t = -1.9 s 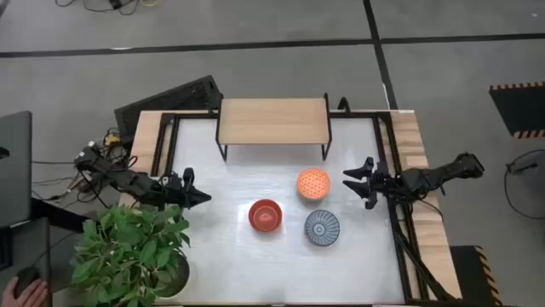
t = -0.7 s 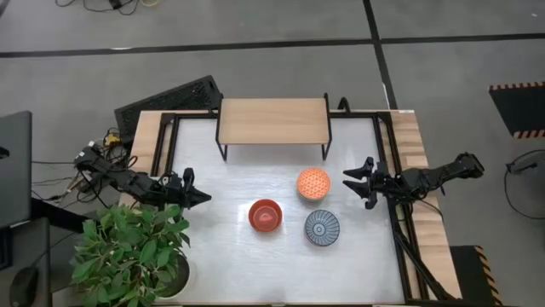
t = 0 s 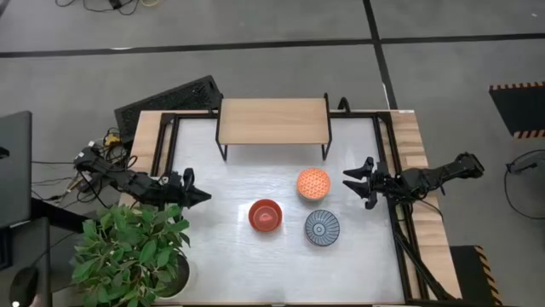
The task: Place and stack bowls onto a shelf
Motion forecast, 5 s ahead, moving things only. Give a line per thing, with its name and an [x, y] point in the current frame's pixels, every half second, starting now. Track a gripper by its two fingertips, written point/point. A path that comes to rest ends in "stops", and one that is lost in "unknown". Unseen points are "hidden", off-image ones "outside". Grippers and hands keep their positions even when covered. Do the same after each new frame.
robot's left gripper: [211, 196]/[211, 196] [211, 188]/[211, 188] [198, 167]/[198, 167] [186, 153]/[183, 154] [178, 144]/[173, 148] [187, 141]/[188, 144] [189, 145]/[190, 147] stops
robot's right gripper: [342, 182]/[343, 172] [342, 182]/[343, 172] [345, 177]/[344, 171] [357, 158]/[353, 155] [384, 136]/[381, 131] [368, 140]/[374, 135] [359, 165]/[369, 163] [337, 181]/[347, 177] [329, 184]/[339, 180] [324, 185]/[334, 182] [327, 187]/[331, 186]

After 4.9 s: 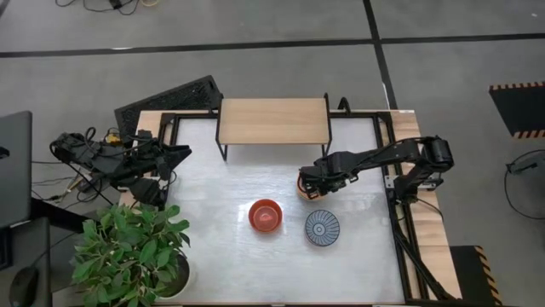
orange patterned bowl: [313, 184] [313, 188] [316, 181] [317, 152] [313, 122] [312, 115] stops
robot's right gripper: [325, 188]/[332, 185] [328, 184]/[329, 184] [327, 176]/[328, 175] [327, 147]/[328, 147] [323, 118]/[324, 118] [319, 117]/[320, 117] [321, 114]/[322, 114] [321, 115]/[322, 115] [320, 114]/[326, 113] [317, 103]/[323, 101] [301, 124]/[306, 121]

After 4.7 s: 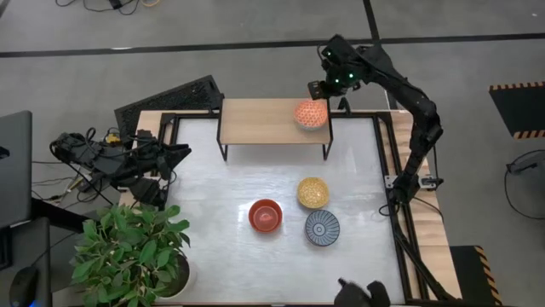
red plastic bowl: [265, 216] [265, 216] [265, 216] [265, 216] [265, 216] [265, 216] [265, 217] [265, 217] [268, 214] [258, 218] [255, 186]
robot's right gripper: [317, 98]/[323, 97] [288, 151]/[292, 145] [270, 197]/[271, 190] [265, 206]/[266, 200] [265, 198]/[265, 195] [266, 204]/[267, 200] [267, 203]/[267, 200] [268, 201]/[268, 201] [272, 198]/[272, 198] [263, 201]/[263, 201] [263, 181]/[263, 181]

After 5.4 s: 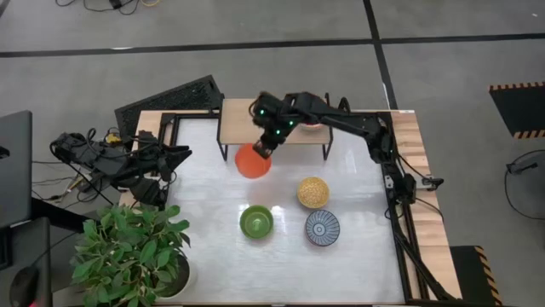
red plastic bowl: [253, 160] [245, 132] [255, 113] [257, 114] [259, 115] stops
robot's right gripper: [263, 147]/[263, 147] [258, 121]/[258, 121] [269, 105]/[269, 105] [272, 104]/[272, 104] [272, 105]/[273, 105] [270, 105]/[273, 103] [267, 115]/[271, 111] [254, 184]/[255, 177] [257, 209]/[256, 203] [257, 213]/[255, 207] [255, 208]/[254, 202]

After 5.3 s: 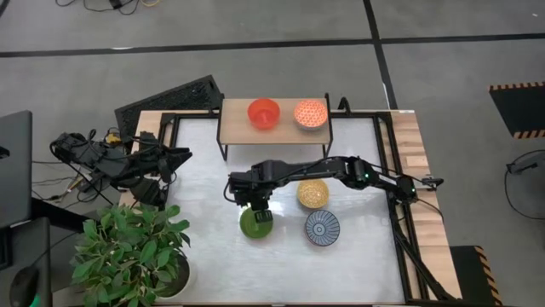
green plastic bowl: [256, 222] [256, 222] [256, 222] [257, 220] [260, 219] [264, 216] [260, 214] [259, 208] stops
robot's right gripper: [255, 207]/[254, 202] [259, 210]/[258, 205] [259, 208]/[258, 204] [258, 205]/[258, 201] [258, 203]/[258, 203] [264, 199]/[264, 199] [261, 201]/[261, 201] [254, 204]/[254, 204] [254, 191]/[253, 182] [257, 194]/[257, 187] [256, 194]/[256, 188]

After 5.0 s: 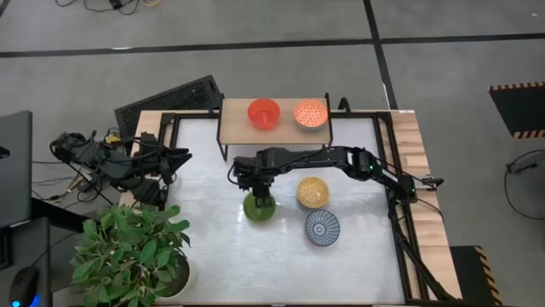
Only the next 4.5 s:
green plastic bowl: [260, 206] [259, 205] [257, 206] [254, 208] [255, 207] [256, 188] [259, 110] [260, 100] [266, 101] [265, 109]
robot's right gripper: [256, 194]/[256, 188] [257, 190]/[257, 190] [260, 190]/[260, 190] [254, 193]/[254, 193] [256, 192]/[256, 192] [260, 171]/[260, 171] [271, 94]/[271, 94] [271, 92]/[271, 92] [279, 94]/[279, 94] [275, 99]/[276, 98]

